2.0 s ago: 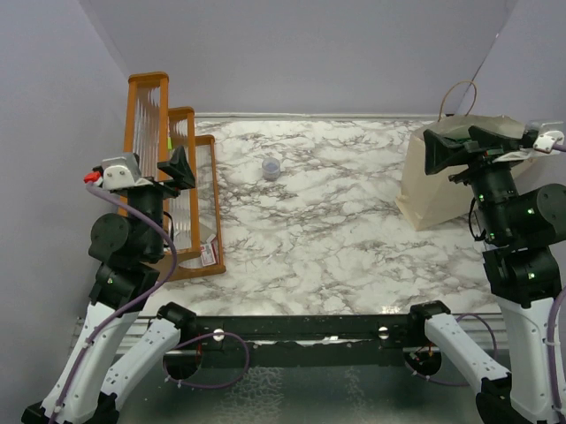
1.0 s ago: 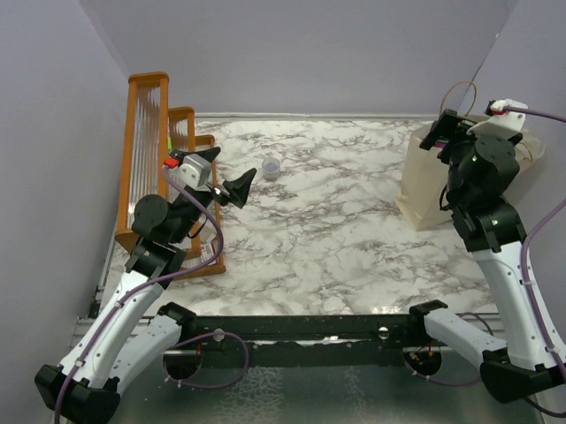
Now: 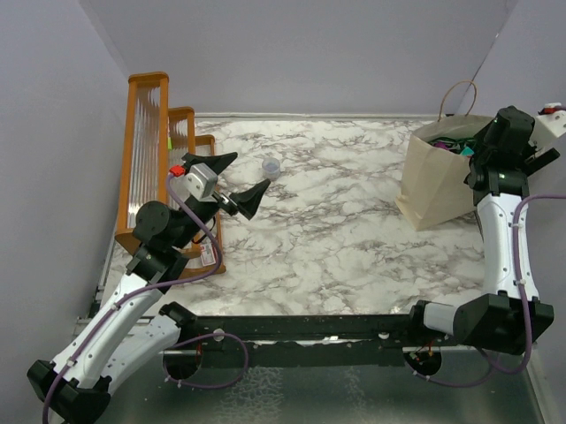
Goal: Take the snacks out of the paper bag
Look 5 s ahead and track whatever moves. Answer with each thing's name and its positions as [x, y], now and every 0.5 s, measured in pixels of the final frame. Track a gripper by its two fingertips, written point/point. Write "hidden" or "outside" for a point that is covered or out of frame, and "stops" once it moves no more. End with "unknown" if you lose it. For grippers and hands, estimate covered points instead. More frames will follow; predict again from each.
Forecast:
paper bag: [453, 170] [453, 169] [447, 168] [433, 166] [419, 178] [397, 206] [396, 218] [396, 219] [390, 216] [365, 205] [335, 203]
green chip bag: [460, 148] [460, 147] [455, 143] [440, 134] [426, 147] [391, 179] [385, 193] [386, 193] [379, 191] [353, 183] [315, 185]
teal candy pouch: [469, 155] [468, 155] [462, 153] [448, 150] [431, 164] [407, 197] [402, 218] [402, 219] [396, 216] [372, 203] [340, 200]
purple snack pouch: [441, 147] [441, 147] [440, 146] [439, 143] [420, 157] [386, 188] [378, 202] [378, 203] [371, 202] [342, 197] [311, 205]
red chip bag: hidden hidden hidden hidden [444, 166] [429, 201] [428, 217] [428, 217] [421, 213] [393, 197] [358, 188]
robot's left gripper: [239, 153]/[269, 178] [243, 153]/[272, 176] [244, 154]/[273, 176] [244, 155]/[273, 177] [245, 154]/[273, 176] [257, 146]/[283, 162] [328, 140]/[352, 151] [382, 129]/[400, 139] [375, 125]/[375, 125] [303, 136]/[303, 136] [260, 154]/[261, 154]
robot's right gripper: [499, 133]/[524, 161] [506, 135]/[508, 137] [481, 130]/[482, 131] [432, 127]/[433, 127] [416, 143]/[417, 143] [395, 171]/[395, 170] [391, 191]/[392, 191] [398, 194]/[399, 194] [396, 195]/[399, 194] [388, 193]/[396, 191] [366, 194]/[379, 193]

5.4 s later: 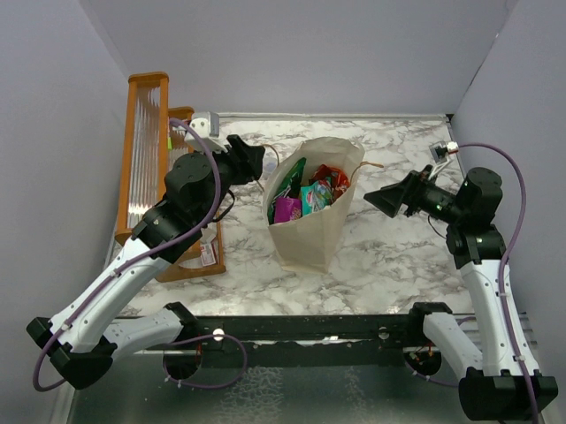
paper bag: [312, 201] [312, 201] [310, 199] [307, 196] [301, 192] [292, 188] [283, 183] [286, 195] [291, 209] [297, 216] [297, 216]
green chip bag: [287, 187] [287, 187] [287, 183] [287, 178] [283, 173] [276, 167] [269, 160] [281, 170] [298, 179] [306, 187] [306, 188]
teal candy pouch: [316, 198] [316, 198] [314, 195] [313, 193] [307, 190] [297, 186] [287, 183] [292, 195] [298, 206] [301, 211] [300, 212]
purple snack pouch: [287, 210] [287, 210] [285, 204] [282, 197] [276, 190] [267, 185] [258, 180] [265, 189] [276, 198] [284, 206] [283, 206]
red chip bag: [332, 181] [332, 181] [332, 180] [332, 180] [328, 178] [318, 178] [308, 178] [311, 195] [315, 213] [317, 222] [317, 222]
robot's left gripper: [245, 148]/[262, 147] [254, 161]/[275, 163] [269, 156]/[276, 156] [271, 138]/[271, 138] [256, 111]/[256, 111] [255, 98]/[255, 98] [277, 118]/[277, 118] [302, 135]/[302, 135] [312, 164]/[312, 164] [320, 178]/[320, 178] [319, 177]/[319, 177]
robot's right gripper: [366, 194]/[380, 189] [366, 196]/[382, 190] [367, 197]/[382, 191] [368, 197]/[384, 191] [372, 193]/[390, 185] [363, 198]/[376, 189] [351, 179]/[363, 166] [294, 214]/[307, 202] [302, 243]/[310, 232] [309, 246]/[315, 227] [307, 218]/[310, 196]

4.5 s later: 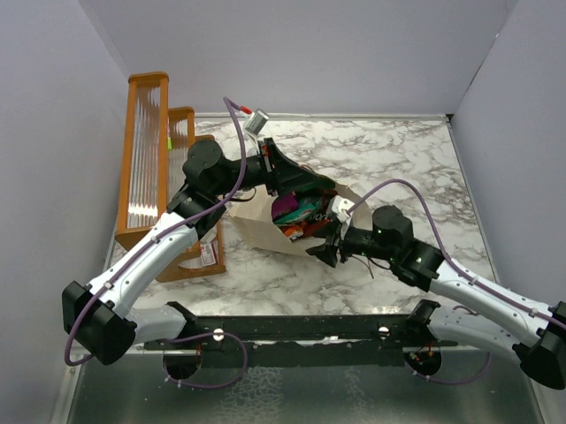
paper bag: [297, 216] [297, 216] [297, 216] [296, 215] [299, 220] [300, 224] [299, 226] [297, 224] [294, 218] [291, 211] [288, 204]
green chip bag: [306, 187] [306, 188] [306, 189] [305, 188] [308, 191] [305, 195] [297, 197] [291, 194] [311, 163] [342, 122] [371, 83]
teal candy pouch: [301, 211] [300, 212] [299, 213] [298, 214] [300, 219] [297, 224] [296, 226] [296, 225] [293, 219] [291, 212] [288, 205]
purple snack pouch: [284, 206] [283, 206] [283, 207] [282, 206] [288, 210] [285, 215] [278, 217] [275, 215] [270, 208] [263, 200] [257, 192]
red chip bag: [317, 222] [317, 222] [317, 223] [318, 223] [321, 227] [318, 234] [317, 238] [317, 237] [317, 228] [318, 218] [319, 208]
orange candy packet: [293, 231] [293, 231] [293, 231] [293, 231] [293, 237] [288, 243] [282, 247] [280, 245] [280, 238] [280, 230] [279, 222]
robot's left gripper: [318, 175]/[318, 175] [319, 178]/[319, 178] [319, 177]/[319, 177] [317, 174]/[317, 174] [308, 169]/[308, 169] [297, 161]/[297, 161] [294, 151]/[294, 151] [291, 145]/[291, 145] [280, 137]/[280, 137] [274, 138]/[274, 138] [270, 143]/[270, 143]
robot's right gripper: [306, 250]/[311, 235] [308, 224]/[312, 201] [307, 199]/[310, 182] [292, 188]/[293, 178] [293, 183]/[293, 182] [295, 189]/[295, 188] [296, 194]/[296, 192] [299, 187]/[300, 186] [319, 167]/[320, 166] [376, 108]/[378, 106] [394, 58]/[396, 57]

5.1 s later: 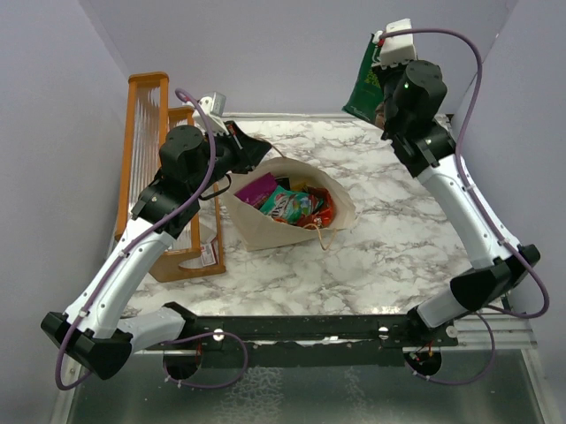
paper bag: [288, 204] [289, 204] [289, 205] [290, 207] [291, 208] [295, 219] [297, 225] [297, 230] stops
green chip bag: [371, 83] [369, 102] [368, 121] [388, 140] [409, 159] stops
teal candy pouch: [288, 205] [288, 205] [288, 205] [289, 207] [290, 209] [290, 216] [291, 220] [291, 222] stops
purple snack pouch: [257, 192] [257, 192] [257, 192] [258, 194] [258, 197] [261, 206] [263, 211] [265, 214] [267, 216] stops
red chip bag: [319, 208] [319, 208] [319, 208] [318, 213] [317, 217] [317, 225] [317, 230] [317, 234] [316, 236] stops
orange candy packet: [279, 222] [279, 222] [279, 222] [279, 225] [279, 229] [279, 236] [279, 240] [279, 243] [278, 244] stops
robot's left gripper: [269, 143]/[269, 143] [269, 145]/[269, 145] [270, 147]/[270, 147] [276, 150]/[276, 150] [283, 152]/[283, 152] [300, 170]/[300, 170] [306, 180]/[306, 180] [310, 184]/[310, 184] [311, 187]/[311, 187] [312, 190]/[312, 190] [313, 192]/[313, 192]
robot's right gripper: [399, 60]/[401, 60] [374, 112]/[375, 112] [378, 90]/[379, 91] [413, 150]/[414, 151] [436, 166]/[438, 169] [438, 169]/[448, 181] [373, 146]/[390, 146] [332, 211]/[340, 184] [318, 254]/[314, 229] [294, 249]/[293, 228] [292, 232]/[296, 211]

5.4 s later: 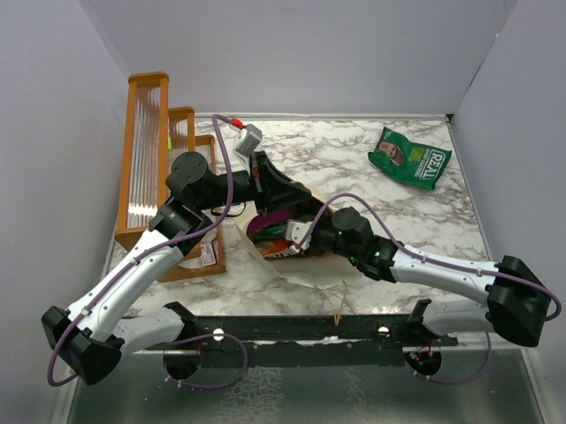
paper bag: [300, 234] [298, 235] [296, 229] [294, 221] [293, 216] [293, 215] [295, 215] [297, 217] [298, 222] [300, 228] [301, 232]
teal candy pouch: [288, 229] [287, 229] [283, 221] [294, 213] [359, 158] [386, 138] [367, 176] [357, 199] stops
purple snack pouch: [269, 220] [267, 218] [264, 212] [261, 207] [263, 202] [264, 201] [265, 202] [267, 204] [269, 209] [270, 215] [270, 218]
red chip bag: [315, 242] [312, 243] [311, 240] [314, 235] [316, 225] [317, 221] [317, 221] [317, 224] [317, 228] [317, 233] [317, 236]
orange candy packet: [275, 248] [274, 248] [275, 244] [276, 239] [275, 232] [275, 230] [275, 231] [276, 233] [276, 237] [276, 241] [276, 244]
robot's left gripper: [312, 193]/[312, 193] [307, 185]/[307, 185] [302, 178]/[302, 178] [288, 170]/[288, 170] [281, 169]/[281, 169] [280, 169]/[280, 169] [285, 173]/[285, 173] [283, 176]/[283, 176] [294, 191]/[294, 191] [298, 201]/[298, 201] [298, 198]/[298, 198]
robot's right gripper: [292, 225]/[292, 223] [295, 223]/[296, 221] [294, 209]/[295, 208] [322, 199]/[322, 197] [394, 147]/[396, 146] [406, 133]/[408, 133] [364, 184]/[365, 184] [355, 195]/[356, 195] [369, 202]/[370, 202] [371, 198]/[380, 200] [368, 179]/[381, 175]

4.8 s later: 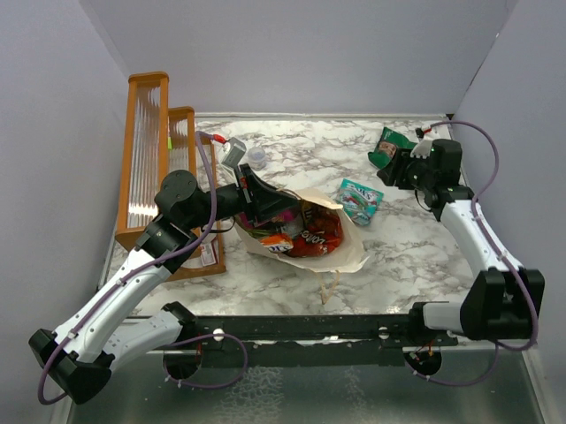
paper bag: [301, 231] [300, 232] [298, 229] [296, 227] [297, 228] [297, 229] [297, 229] [297, 231] [298, 238] [296, 234] [291, 222]
purple snack pouch: [270, 217] [270, 218] [270, 218] [270, 217] [270, 217] [270, 217] [270, 217] [272, 218] [281, 221] [286, 226] [299, 229]
robot's left gripper: [298, 199]/[298, 199] [298, 198]/[298, 198] [299, 198]/[299, 198] [298, 195]/[298, 195] [298, 196]/[298, 196] [298, 196]/[298, 196] [298, 198]/[298, 198] [294, 194]/[294, 194] [287, 188]/[287, 188] [275, 182]/[275, 182] [272, 179]/[272, 179]
robot's right gripper: [378, 174]/[391, 175] [342, 206]/[350, 187] [275, 259]/[281, 236] [281, 235]/[293, 214] [280, 235]/[293, 215] [276, 226]/[294, 208] [268, 216]/[273, 211] [278, 218]/[279, 217] [292, 212]/[293, 211] [300, 221]/[301, 220] [327, 191]/[328, 189]

